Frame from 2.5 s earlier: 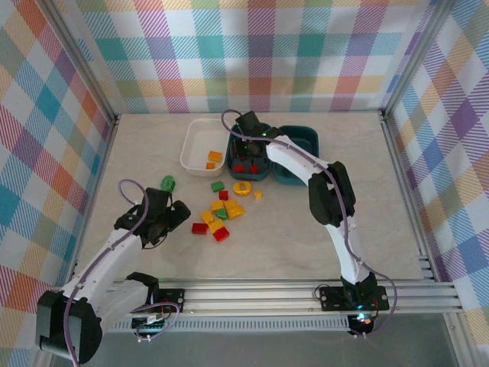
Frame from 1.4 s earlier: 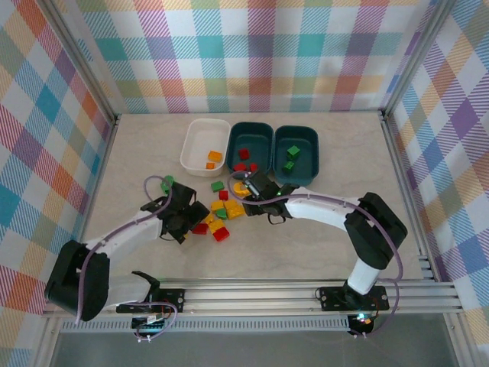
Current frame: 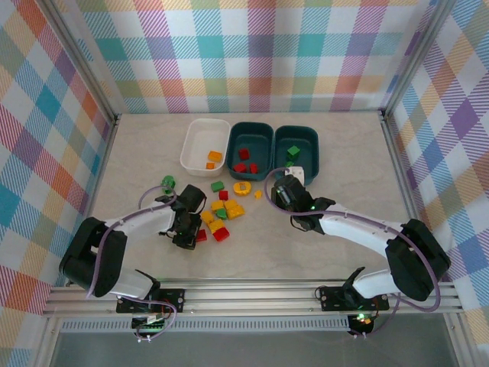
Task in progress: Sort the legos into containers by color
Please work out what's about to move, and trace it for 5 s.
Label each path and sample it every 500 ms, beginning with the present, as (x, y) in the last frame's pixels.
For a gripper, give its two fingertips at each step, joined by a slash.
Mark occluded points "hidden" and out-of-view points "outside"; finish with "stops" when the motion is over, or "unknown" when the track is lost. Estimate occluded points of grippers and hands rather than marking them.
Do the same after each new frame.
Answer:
red rectangular brick: (199, 236) (202, 212) hidden (265, 149) (262, 148) (257, 147) stops
long green brick: (167, 183) (167, 183) (167, 183) hidden hidden (168, 186) (169, 185) (171, 184) (173, 191) (177, 194) hidden
robot's left gripper: (192, 244)/(196, 232) (196, 228)/(198, 219) (213, 174)/(216, 165) (249, 146)/(257, 137) (207, 158)/(230, 148) (153, 188)/(175, 179) (155, 186)/(175, 183) (162, 183)/(175, 181) (164, 189)/(176, 186) (169, 200)/(184, 193) (181, 204)/(199, 197)
robot's right gripper: (277, 191)/(291, 191) (277, 191)/(291, 192) (282, 190)/(296, 191) (297, 187)/(311, 190) (296, 188)/(311, 192) (293, 188)/(309, 192) stops

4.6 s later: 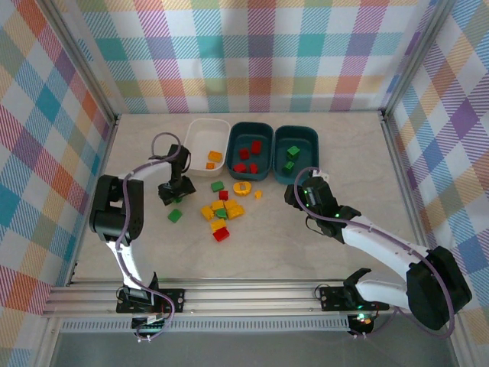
long green brick: (178, 195) hidden (184, 194) (182, 192) hidden hidden (295, 164) (307, 166) stops
robot's left gripper: (172, 201)/(188, 194) (179, 204)/(197, 197) (176, 201)/(191, 195) (176, 193)/(185, 189) (190, 189)/(201, 186) (263, 159)/(273, 160) (284, 156)/(300, 159) (242, 172)/(265, 173) (156, 219)/(178, 201) (162, 230)/(183, 213) (161, 230)/(183, 213)
robot's right gripper: (291, 189)/(307, 194) (290, 190)/(306, 194) (289, 191)/(305, 195) (288, 192)/(304, 196) (289, 192)/(305, 196) (319, 190)/(333, 201) (318, 191)/(332, 203) (305, 190)/(319, 199) (257, 198)/(273, 197) (253, 198)/(266, 194) (256, 196)/(262, 194)

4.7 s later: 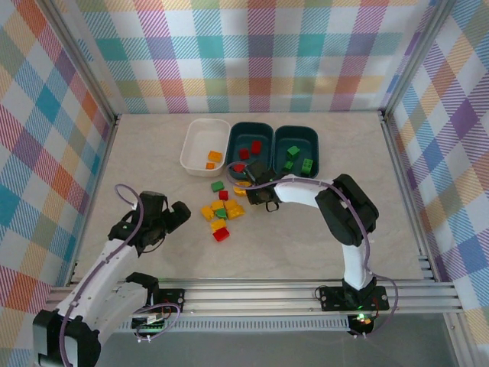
robot's left gripper: (162, 229)/(183, 212) (164, 233)/(185, 216) (165, 235)/(186, 219) (166, 236)/(187, 219) (163, 235)/(184, 217) (162, 233)/(182, 215) (160, 235)/(180, 216) (159, 235)/(179, 215) (160, 232)/(180, 213) (174, 228)/(192, 210) (177, 231)/(195, 213)
robot's right gripper: (254, 194)/(262, 192) (250, 189)/(255, 187) (212, 160)/(218, 158) (206, 160)/(217, 156) (202, 207)/(213, 199) (198, 212)/(208, 204) (194, 219)/(203, 211) (197, 218)/(203, 213) (207, 181)/(215, 177) (216, 160)/(224, 158) (205, 156)/(217, 153)

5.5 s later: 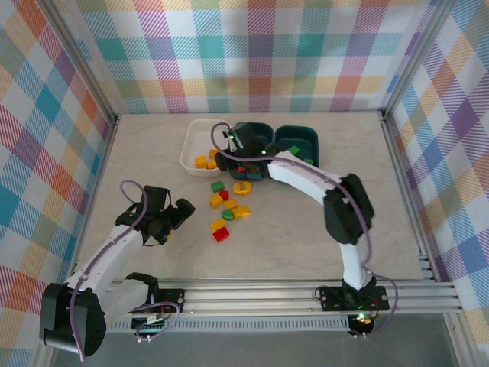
green square brick: hidden hidden hidden (176, 216) hidden hidden hidden (296, 163) stops
robot's left gripper: (171, 231)/(189, 211) (171, 224)/(184, 206) (172, 224)/(182, 212) (172, 222)/(179, 214) (189, 203)/(196, 196) (265, 157)/(274, 153) (289, 154)/(300, 150) (281, 161)/(298, 156) (192, 190)/(211, 177) (162, 231)/(180, 214) (161, 234)/(180, 217)
robot's right gripper: (219, 159)/(234, 155) (251, 192)/(265, 190) (270, 194)/(286, 191) (273, 195)/(289, 192) (288, 187)/(305, 188) (321, 190)/(337, 198) (322, 190)/(337, 199) (318, 189)/(333, 198) (256, 205)/(272, 201) (221, 215)/(235, 208) (220, 214)/(230, 209)

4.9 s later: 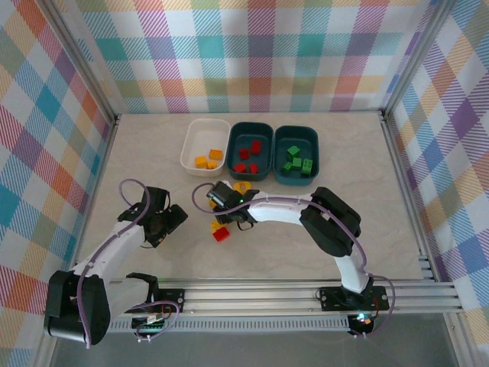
yellow rectangular brick: (218, 226) (218, 226) (218, 226) (218, 226) (218, 226) (216, 227) (218, 220) (210, 182) (207, 155) (210, 155) (212, 161)
robot's left gripper: (161, 235)/(180, 218) (161, 234)/(180, 217) (166, 232)/(183, 216) (196, 227)/(217, 219) (205, 228)/(225, 221) (205, 229)/(221, 225) (209, 225)/(221, 223) (204, 174)/(215, 169) (202, 151)/(212, 145) (198, 159)/(214, 150) (212, 217)/(235, 210)
robot's right gripper: (220, 213)/(231, 208) (219, 215)/(226, 211) (224, 193)/(232, 189) (296, 159)/(303, 160) (292, 156)/(309, 159) (290, 192)/(307, 194) (292, 187)/(309, 190) stops

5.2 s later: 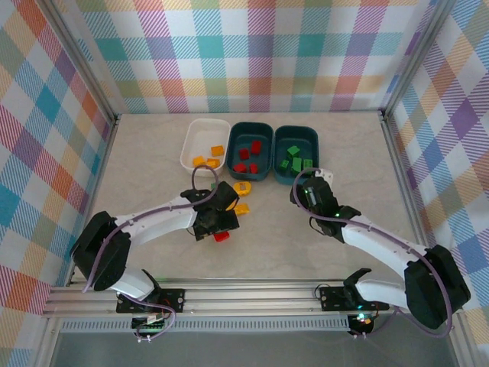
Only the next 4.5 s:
red rectangular brick: (221, 235) (221, 235) (221, 235) hidden hidden hidden (253, 157) stops
robot's left gripper: (207, 233)/(231, 226) (210, 242)/(230, 232) (212, 241)/(224, 235) (226, 191)/(239, 186) (243, 158)/(255, 155) (232, 159)/(254, 154) (174, 214)/(199, 202) (165, 236)/(188, 220) (165, 238)/(188, 222) (173, 235)/(195, 219)
robot's right gripper: (297, 188)/(316, 192) (298, 187)/(317, 192) (298, 187)/(317, 192) (298, 187)/(317, 192) (298, 188)/(317, 193) (297, 188)/(316, 193) (244, 205)/(266, 198) (227, 212)/(247, 203) (234, 210)/(248, 204) (241, 197)/(255, 191)

